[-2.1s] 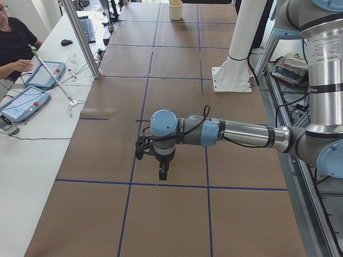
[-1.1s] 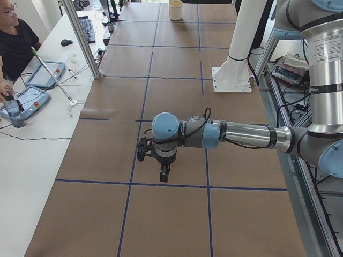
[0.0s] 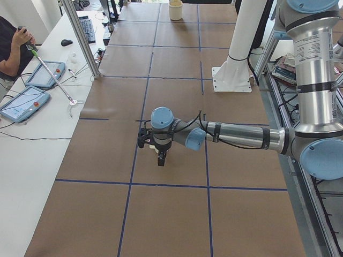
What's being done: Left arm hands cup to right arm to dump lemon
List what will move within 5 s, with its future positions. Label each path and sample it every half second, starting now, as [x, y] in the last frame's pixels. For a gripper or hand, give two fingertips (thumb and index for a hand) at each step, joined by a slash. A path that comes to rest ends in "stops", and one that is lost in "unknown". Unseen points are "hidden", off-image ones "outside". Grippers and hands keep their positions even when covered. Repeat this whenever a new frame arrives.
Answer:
white mug: [160, 146] [160, 146] [160, 145] [160, 144] [159, 124] [157, 95] [157, 68] [160, 58] [164, 51] [167, 47] [169, 45]
clear water bottle: [28, 41] [25, 42] [23, 40] [21, 37] hidden hidden hidden hidden hidden [18, 28] [19, 30]
human hand on the left: [24, 30]/[27, 29] [16, 35]/[25, 34] [12, 32]/[22, 31] [9, 28]/[19, 26] outside outside outside outside outside [4, 17]/[14, 16] [6, 21]/[16, 20]
human hand on the right: [29, 36]/[33, 39] [28, 39]/[32, 41] [26, 35]/[31, 37] [24, 29]/[30, 32] outside outside outside outside outside outside outside
robot's left gripper: [162, 163]/[165, 147] [162, 158]/[163, 143] [162, 156]/[163, 142] [163, 152]/[163, 149] [155, 131]/[155, 130] [154, 95]/[154, 94] [161, 66]/[161, 66] [166, 55]/[166, 55] [168, 49]/[168, 49] [171, 46]/[171, 46] [174, 44]/[174, 44]
robot's right gripper: [186, 3]/outside [187, 3]/[185, 1] [187, 4]/[185, 1] [186, 5]/[185, 2] [179, 9]/[176, 6] [167, 20]/[164, 16] [165, 29]/[161, 25] [169, 39]/[163, 34] [176, 46]/[170, 39] stops

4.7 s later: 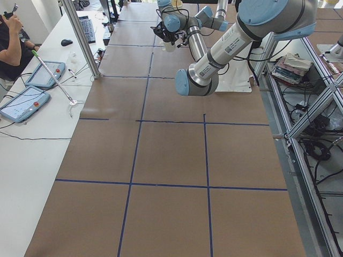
clear water bottle: [18, 28] [20, 33] [22, 38] [22, 45] [21, 54] [19, 63] [8, 112] [6, 120] stops
human hand on the left: [4, 17]/[14, 16] [7, 25]/[18, 23] [11, 32]/[22, 31] [12, 40]/[22, 40] [10, 50]/[17, 51] [8, 59]/[13, 61] [3, 102]/[8, 102] [14, 85]/[19, 84] [26, 62]/[30, 61] [32, 54]/[36, 57] [33, 52]/[37, 56]
robot's left gripper: [173, 45]/[173, 45] [174, 44]/[174, 44] [175, 45]/[174, 45] [175, 44]/[175, 44] [176, 43]/[175, 43] [178, 44]/[177, 43] [179, 42]/[172, 35] [176, 42]/[167, 33] [175, 45]/[167, 37] [174, 50]/[166, 42] [169, 59]/[161, 50]
robot's right gripper: [177, 48]/[171, 41] [177, 48]/[171, 41] [176, 47]/[170, 40] [177, 47]/[171, 40] [177, 48]/[171, 41] [176, 49]/[170, 42] [175, 48]/[170, 41] [174, 42]/[170, 34] [173, 29]/[171, 24] [169, 23]/[167, 18] [168, 15]/[166, 12]

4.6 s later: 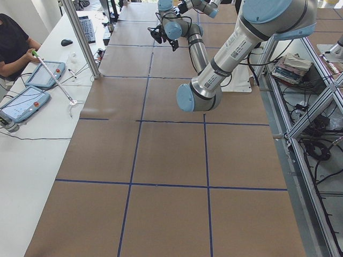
robot's left gripper: [174, 51]/[165, 43] [167, 61]/[160, 52] [159, 67]/[152, 57] [157, 68]/[150, 58] [156, 67]/[149, 57] stops
robot's right gripper: [168, 21]/[166, 17] [168, 13]/[167, 11] [173, 5]/[173, 6] outside/[179, 4] outside/[179, 2] outside/[178, 2] outside outside outside outside outside/[162, 3]

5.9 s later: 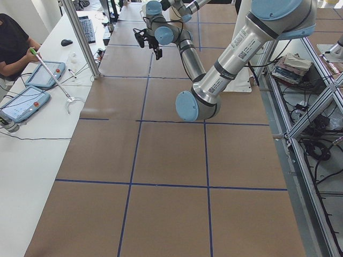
white mug: [147, 12] [149, 29] [151, 45] [159, 51] [161, 51] [162, 51] [161, 50] [160, 48] [159, 46] [160, 60] [163, 84]
robot's left gripper: [158, 60]/[151, 49] [158, 53]/[152, 42] [157, 47]/[151, 36] [157, 47]/[153, 37] [164, 51]/[159, 42] [165, 52]/[162, 44] [166, 53]/[163, 47] [165, 51]/[165, 50] [164, 48]/[164, 48] [162, 56]/[162, 55] [166, 85]/[166, 84]
robot's right gripper: [150, 16]/[151, 20] [147, 37]/[146, 37] [156, 52]/[154, 48] [162, 58]/[160, 51] [164, 58]/[162, 51] [165, 57]/[162, 50] [165, 57]/[162, 49] [166, 58]/[163, 49] [168, 60]/[165, 52] [165, 60]/[161, 52] [153, 51]/[149, 44]

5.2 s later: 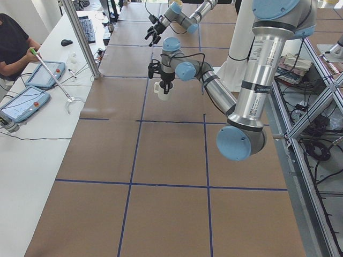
white mug: [163, 92] [166, 109] [168, 126] [170, 143] [170, 145] [170, 146] [170, 147] [170, 147] hidden hidden hidden
robot's left gripper: [166, 94]/[166, 94] [169, 125]/[169, 124] [172, 144]/[171, 143] [173, 146]/[173, 146] [171, 152]/[170, 147] [165, 153]/[162, 138] [158, 156]/[159, 139] [160, 165]/[162, 147] [167, 172]/[168, 153] [168, 171]/[168, 152] [166, 175]/[169, 157]
robot's right gripper: [150, 47]/[146, 40] [148, 30]/[146, 25] [153, 16]/[151, 13] [154, 15]/[153, 11] [154, 15]/[153, 11] [157, 13]/[155, 9] [162, 7]/[161, 3] [172, 1]/outside [178, 3]/outside stops

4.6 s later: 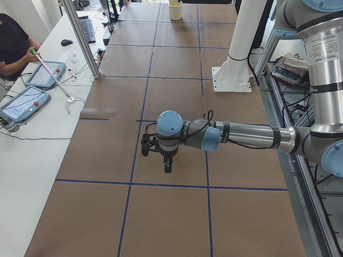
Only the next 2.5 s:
robot's left gripper: [167, 169]/[168, 151] [167, 177]/[169, 159] [171, 180]/[173, 161] [174, 180]/[176, 161] stops

